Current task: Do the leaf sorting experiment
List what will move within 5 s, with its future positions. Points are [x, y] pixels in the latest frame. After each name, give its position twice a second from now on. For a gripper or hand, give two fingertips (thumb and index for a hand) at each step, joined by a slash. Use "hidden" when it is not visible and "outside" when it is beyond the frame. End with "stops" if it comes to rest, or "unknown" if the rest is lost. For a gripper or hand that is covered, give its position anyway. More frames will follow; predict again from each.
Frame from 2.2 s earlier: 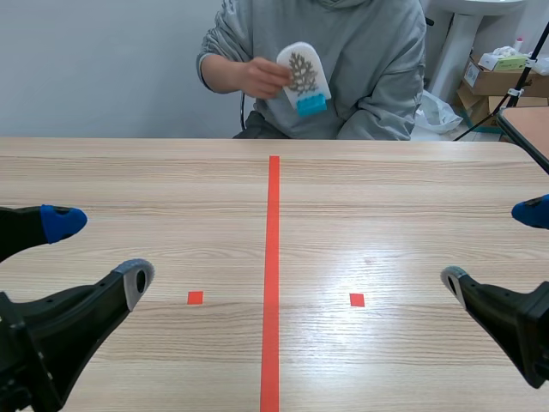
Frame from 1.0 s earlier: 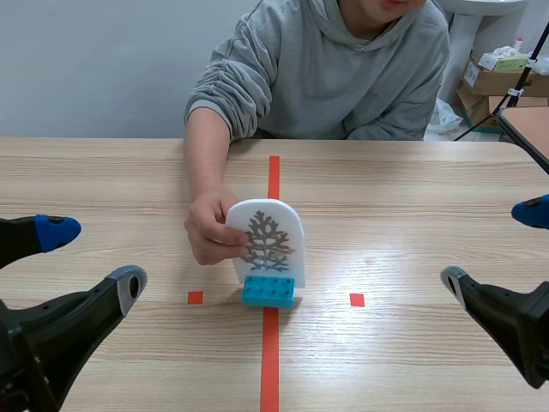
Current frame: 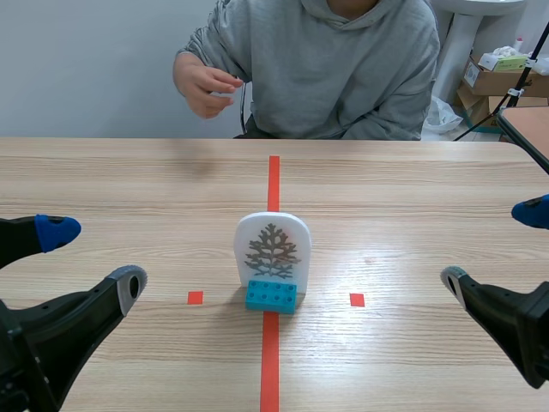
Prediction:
robot's left gripper: [81, 229]/[137, 267] [81, 229]/[137, 267] [81, 229]/[137, 267] [81, 229]/[137, 267] [81, 229]/[137, 267] [76, 202]/[131, 239] [112, 211]/[149, 250] [169, 224]/[201, 263] [213, 231]/[243, 273] [236, 231]/[269, 271] [270, 242]/[306, 285]

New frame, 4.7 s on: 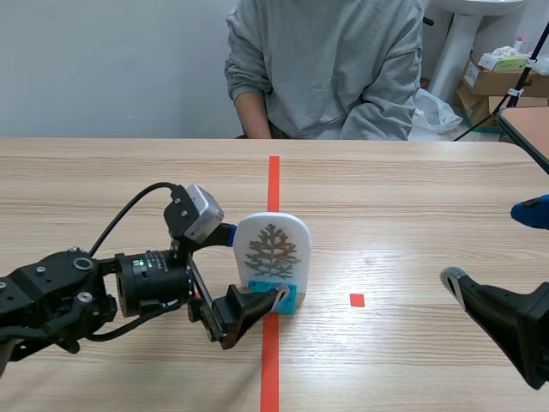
white branched-leaf card with blue brick: [273, 261] [273, 261] [275, 265] [273, 265] [259, 250] [246, 235] [170, 229] [90, 222] [56, 212] [52, 205] [61, 213]
robot's left gripper: [251, 240]/[284, 283] [270, 246]/[303, 284] [279, 255]/[290, 268] [285, 259]/[286, 261] [286, 259]/[286, 260] [269, 240]/[270, 241] [179, 211]/[179, 211] [87, 212]/[88, 212] [57, 192]/[58, 192] [53, 193]/[54, 193] [62, 202]/[65, 202]
robot's right gripper: [449, 274]/[512, 215] [449, 273]/[512, 214] [447, 270]/[509, 210] [447, 270]/[509, 211] [447, 270]/[509, 211] [447, 270]/[509, 211] [447, 270]/[509, 211] [447, 270]/[509, 211] [445, 258]/[508, 198] stops

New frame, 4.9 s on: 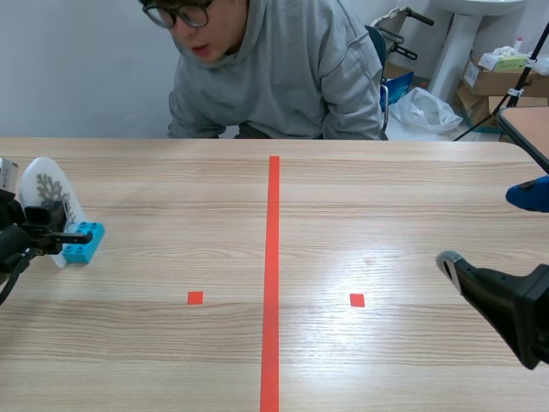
white ginkgo-leaf card: hidden hidden hidden hidden hidden hidden hidden [286, 167] [264, 286] stops
person's hand: outside outside outside outside outside outside outside [297, 168]/[265, 179] [296, 278]/[234, 282] [296, 272]/[228, 276] [274, 169]/[236, 170]
robot's left gripper: [61, 202]/[62, 202] [46, 203]/[96, 206] [43, 202]/[102, 205] [12, 174]/[78, 185] [57, 188]/[116, 220] [103, 214]/[159, 265] [100, 226]/[151, 280] [76, 212]/[129, 263] stops

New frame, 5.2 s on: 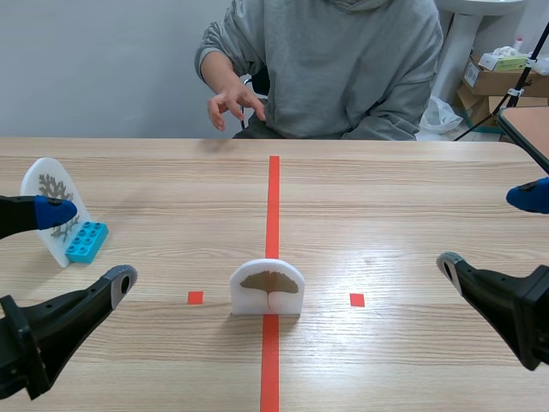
robot's right gripper: [446, 260]/[508, 200] [446, 260]/[508, 200] [446, 260]/[508, 200] [447, 264]/[509, 203] [449, 293]/[488, 230] [403, 283]/[433, 227] [364, 291]/[382, 229] [293, 321]/[305, 255] [263, 334]/[277, 271] [267, 311]/[271, 292] [266, 302]/[267, 298]

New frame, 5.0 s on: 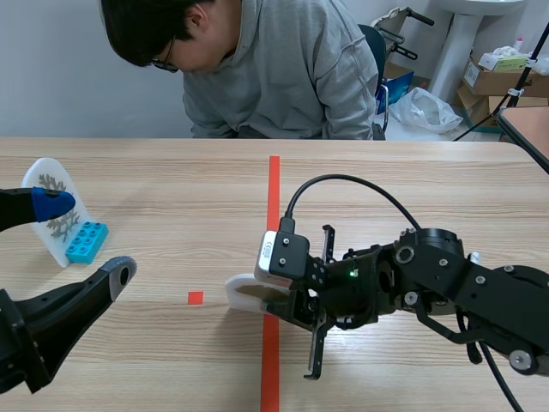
white ginkgo-leaf card: [262, 295] [265, 252] [361, 224] [480, 232] [543, 257] [532, 259] [527, 277] [533, 280] [540, 282] stops
robot's right gripper: [266, 302]/[267, 298] [270, 262]/[272, 258] [357, 231]/[359, 229] [477, 234]/[481, 234] [538, 269]/[542, 269] [524, 256]/[530, 256] [510, 281]/[517, 282] [487, 276]/[544, 283] [501, 246]/outside [496, 255]/outside [453, 250]/[502, 200]

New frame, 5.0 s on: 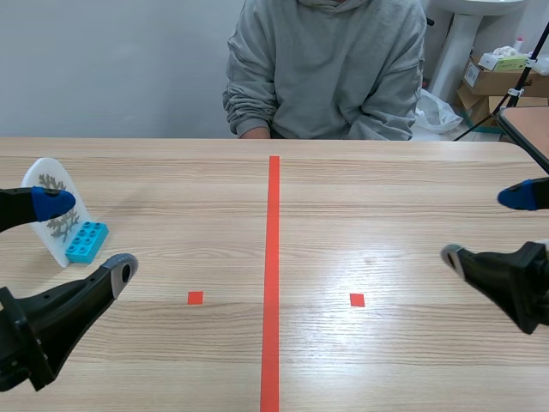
small white pointed-leaf card: hidden hidden hidden [333, 82] [296, 212] [273, 290] stops
person's hand: outside outside outside [324, 86]/[333, 99] [303, 207]/[280, 216] [290, 280]/[246, 285] [334, 98]/[341, 106] outside outside [349, 65]/[353, 76] [341, 88]/[347, 99]
robot's right gripper: [453, 250]/[502, 200] [384, 290]/[428, 230] [371, 262]/[417, 200] [418, 264]/[464, 213] [432, 273]/[478, 227] stops

